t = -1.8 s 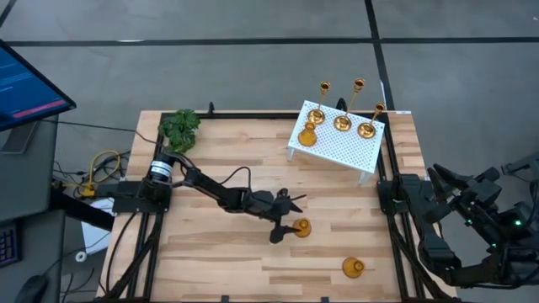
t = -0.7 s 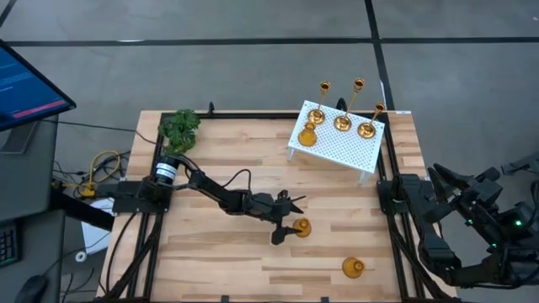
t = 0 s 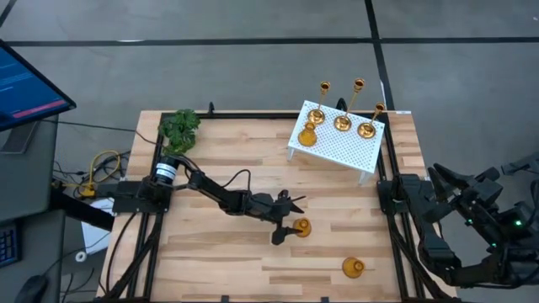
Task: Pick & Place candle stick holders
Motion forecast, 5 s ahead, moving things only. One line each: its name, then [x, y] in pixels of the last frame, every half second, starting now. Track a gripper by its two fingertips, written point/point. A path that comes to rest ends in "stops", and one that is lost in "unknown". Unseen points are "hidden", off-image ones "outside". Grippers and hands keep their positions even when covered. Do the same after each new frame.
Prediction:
amber glass candle holder: [302, 227] [302, 227] [302, 228] [302, 229] [302, 228] [311, 209] [320, 179] [331, 158] [339, 150] [339, 150] [338, 158]
left gripper: [304, 214]/[302, 231] [304, 215]/[302, 233] [308, 216]/[307, 234] [312, 218]/[310, 234] [307, 221]/[307, 231] [314, 199]/[318, 210] [322, 170]/[328, 179] [332, 150]/[340, 157] [339, 143]/[347, 148] [339, 143]/[347, 148] [340, 151]/[347, 156]
right gripper: [434, 164]/[428, 168] [434, 164]/[428, 168] [434, 164]/[428, 168] [434, 163]/[428, 167] [434, 163]/[428, 167] [434, 163]/[428, 167] [433, 160]/[427, 164] [431, 156]/[425, 159] [427, 150]/[422, 154] stops

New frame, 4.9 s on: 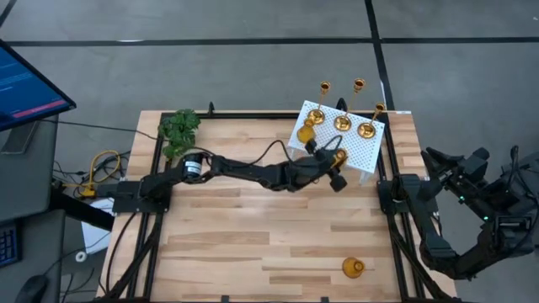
amber glass candle holder: [338, 158] [340, 155] [342, 151] stops
left gripper: [339, 151]/[347, 157] [342, 148]/[349, 153] [344, 144]/[352, 150] [343, 141]/[351, 147] [342, 140]/[349, 146] [342, 138]/[350, 144] [344, 135]/[353, 141] [345, 132]/[355, 142] [348, 126]/[360, 141] [327, 130]/[337, 143] [276, 147]/[278, 149]
right gripper: [427, 147]/[421, 151] [427, 147]/[421, 151] [427, 147]/[421, 151] [427, 147]/[421, 151] [427, 147]/[421, 151] [427, 147]/[421, 151] [427, 147]/[421, 151] [426, 148]/[421, 152] [428, 148]/[422, 151] [419, 149]/[413, 152] [396, 154]/[392, 157]

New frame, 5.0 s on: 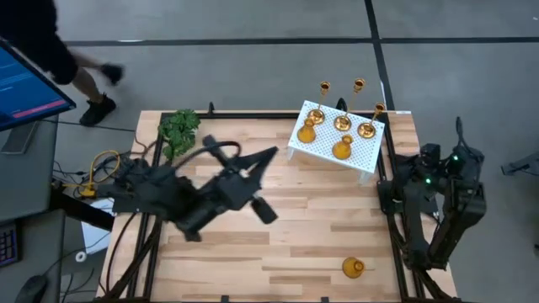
left gripper: [276, 147]/[278, 149] [258, 129]/[260, 130] [239, 110]/[241, 112] [232, 103]/[235, 105] [232, 104]/[235, 105] [230, 103]/[232, 105] [245, 106]/[246, 108] [257, 125]/[257, 127] [257, 140]/[257, 142] stops
right gripper: [396, 154]/[392, 157] [405, 136]/[400, 138] [413, 118]/[408, 120] [418, 110]/[413, 113] [395, 130]/[392, 133] [369, 162]/[369, 165] [360, 167]/[360, 170] [361, 156]/[361, 158] [370, 145]/[370, 148] [376, 138]/[376, 141] [366, 134]/[366, 137]

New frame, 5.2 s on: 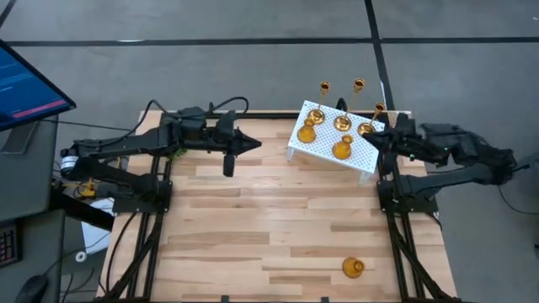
left gripper: [262, 143]/[262, 145] [235, 138]/[235, 140] [234, 141]/[234, 142] [235, 145]/[235, 147] stops
right gripper: [362, 133]/[362, 136] [349, 150]/[349, 152] [353, 156]/[353, 158] [350, 153]/[350, 155] [344, 150]/[344, 152] [343, 154]/[343, 157] [359, 189]/[359, 192] [368, 224]/[370, 228] [365, 239]/[370, 245] [359, 246]/[366, 255] [354, 253]/[363, 264]

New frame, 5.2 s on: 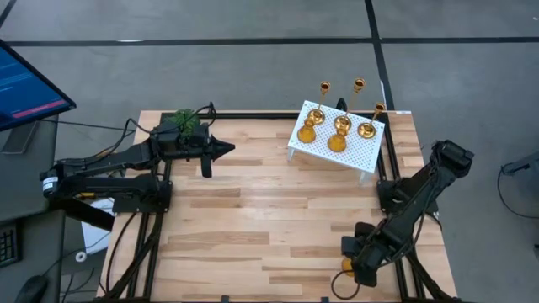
amber glass candle holder: [352, 267] [352, 266] [352, 266] [352, 266] [353, 265] [350, 255] [348, 240] [354, 210] [361, 170] [366, 150] [364, 150]
right gripper: [352, 256]/[362, 268] [353, 257]/[363, 268] [354, 259]/[363, 268] [353, 261]/[361, 269] [354, 260]/[362, 267] [352, 250]/[359, 258] [350, 234]/[357, 242] [356, 201]/[361, 210] [365, 160]/[367, 169] [371, 139]/[370, 148] [368, 139]/[367, 148]

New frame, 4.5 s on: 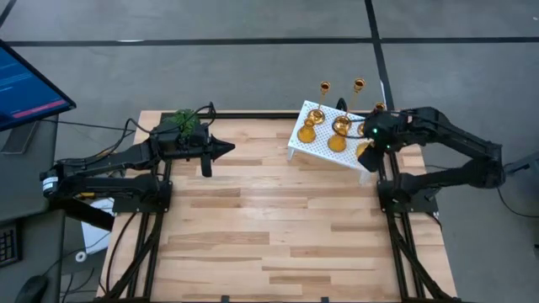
amber glass candle holder: [366, 150] [364, 150] [361, 151] [361, 152] [360, 152] [360, 152] [360, 152] [360, 150] [358, 147] [357, 144] [356, 142]
left gripper: [235, 146]/[235, 147] [235, 146]/[235, 147] [235, 146]/[235, 147] [235, 146]/[235, 147] [232, 145]/[232, 147] [224, 144]/[224, 146] [217, 143]/[217, 145] [213, 144]/[213, 145] [216, 147]/[216, 149] [218, 151]/[218, 153] [222, 154]/[222, 156]
right gripper: [371, 139]/[370, 148] [368, 139]/[367, 148] [366, 139]/[365, 148] [370, 134]/[367, 147] [372, 131]/[369, 146] [370, 133]/[369, 146] [368, 134]/[369, 145] [363, 138]/[365, 148] [353, 144]/[354, 157] [343, 151]/[343, 165] [344, 160]/[350, 176]

